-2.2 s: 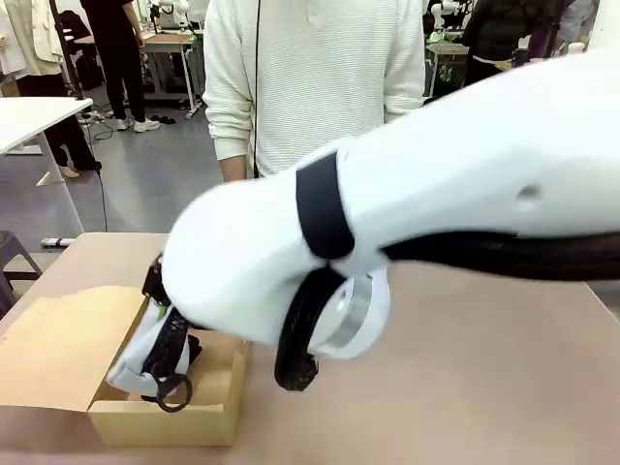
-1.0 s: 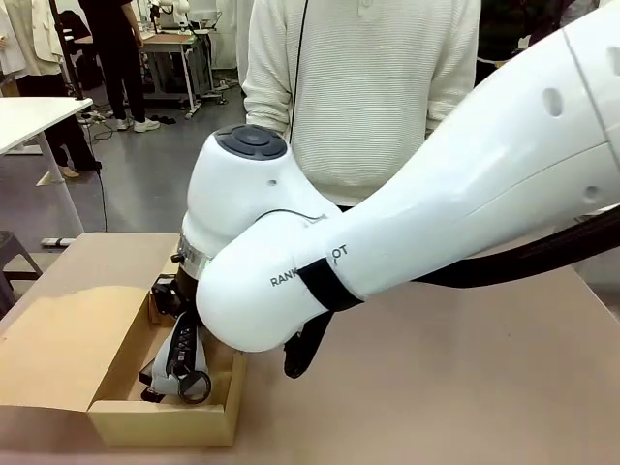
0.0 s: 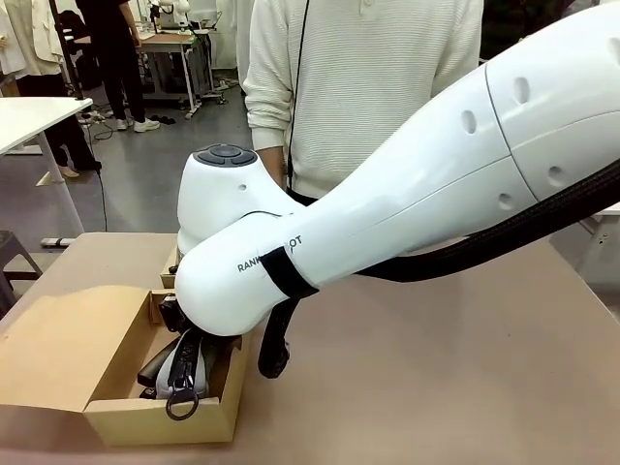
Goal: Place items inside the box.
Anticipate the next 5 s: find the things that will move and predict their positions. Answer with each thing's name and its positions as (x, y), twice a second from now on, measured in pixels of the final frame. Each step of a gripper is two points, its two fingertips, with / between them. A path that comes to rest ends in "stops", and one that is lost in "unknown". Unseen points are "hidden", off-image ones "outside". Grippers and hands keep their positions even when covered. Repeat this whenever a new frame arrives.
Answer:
gray CAMPUS pencil case: (187, 360) (195, 353) stops
robot's left gripper: outside outside outside outside outside outside outside outside outside outside outside/(26, 266)
robot's right gripper: (219, 357)/(179, 341) (222, 360)/(179, 341) (223, 345)/(173, 321) (260, 317)/(205, 283) (262, 325)/(206, 291) (362, 255)/(329, 199) (512, 253)/(521, 186) (510, 255)/(522, 191) stops

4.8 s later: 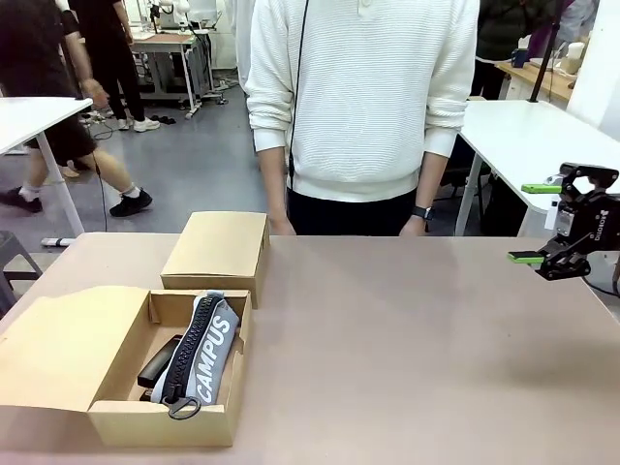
cardboard box with hinged lid: (126, 365) (126, 365) (126, 365) (126, 365) (126, 365) (126, 365) (126, 364) (127, 355) (132, 345) (146, 340) (166, 346)
robot's left gripper: outside (16, 254)/(39, 217) (25, 249)/(41, 208) (32, 276)/(47, 238) (9, 312)/(20, 273) (1, 349)/(19, 309) (33, 373)/(59, 332) (26, 359)/(62, 316) (31, 354)/(74, 305) (42, 334)/(89, 280) (72, 333)/(123, 279)

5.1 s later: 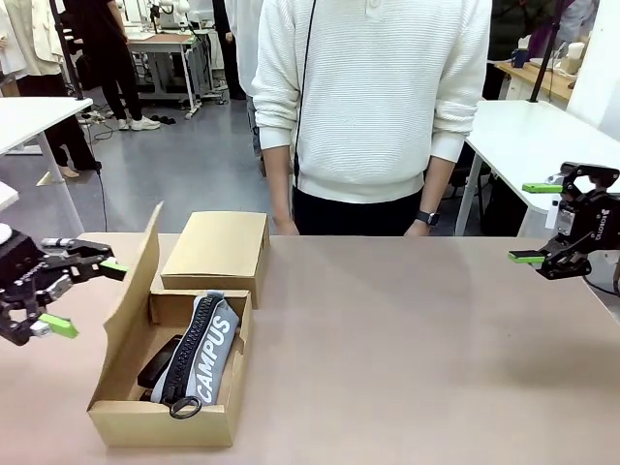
cardboard box with hinged lid: (170, 347) (171, 351) (172, 355) (172, 359) stops
robot's left gripper: (82, 332)/(132, 279) (152, 360)/(193, 311) (209, 351)/(239, 303) (216, 352)/(242, 306) (222, 356)/(244, 311) (222, 361)/(244, 317) (164, 301)/(190, 263) (82, 256)/(110, 254) (77, 245)/(94, 289) stops

